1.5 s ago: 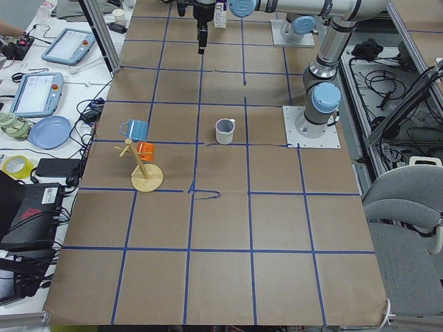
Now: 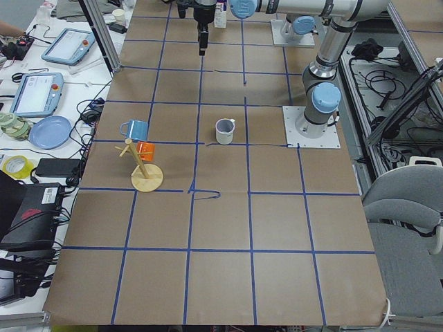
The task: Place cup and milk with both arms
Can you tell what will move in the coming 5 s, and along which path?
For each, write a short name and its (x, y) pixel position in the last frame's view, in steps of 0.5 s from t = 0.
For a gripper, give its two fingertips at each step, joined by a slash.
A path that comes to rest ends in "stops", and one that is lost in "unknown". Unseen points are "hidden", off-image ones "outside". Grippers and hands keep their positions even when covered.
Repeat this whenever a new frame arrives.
robot's left gripper: (202, 56)/(201, 44) (203, 57)/(201, 45) (203, 58)/(201, 45) (202, 58)/(201, 45) (203, 62)/(202, 50) (204, 71)/(203, 58) (209, 88)/(209, 74) (220, 114)/(220, 99) (229, 132)/(227, 116) (233, 142)/(231, 127) (229, 143)/(227, 133)

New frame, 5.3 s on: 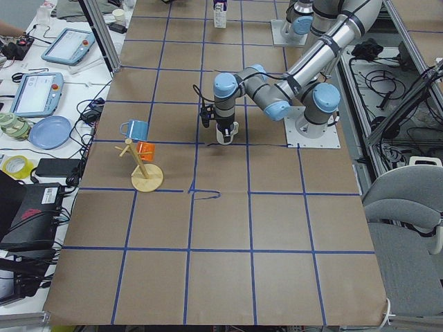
white mug: (226, 132) (224, 132) (217, 121) (206, 102) (196, 80) (189, 73) (181, 66) stops
robot's left gripper: (227, 142)/(225, 131) (226, 140)/(225, 132) (221, 132)/(221, 131) (208, 104)/(208, 103) (198, 78)/(198, 77) (186, 67)/(185, 66) (182, 64)/(182, 63) (184, 63)/(183, 63) (186, 65)/(183, 60) (184, 63)/(179, 50) (187, 63)/(187, 50)

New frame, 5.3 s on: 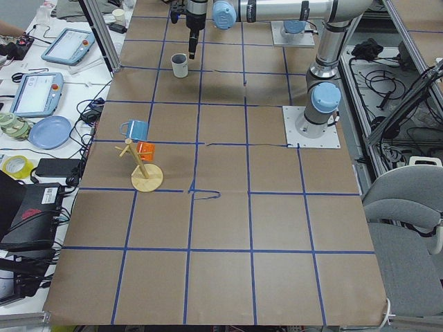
blue and white milk carton: hidden hidden hidden (219, 12) (216, 9) (209, 14) (198, 24) (187, 35) (184, 40) (184, 43) (185, 45)
robot's right gripper: outside outside outside outside outside outside (189, 0)/outside (185, 20)/(186, 17) (187, 33)/(188, 29) (188, 35)/(189, 31) (189, 16)/(190, 7)

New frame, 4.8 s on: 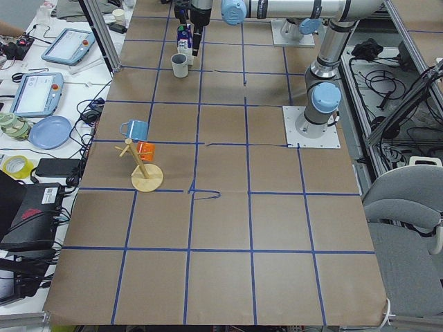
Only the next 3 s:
robot's right gripper: (187, 28)/(189, 19) outside outside outside stops

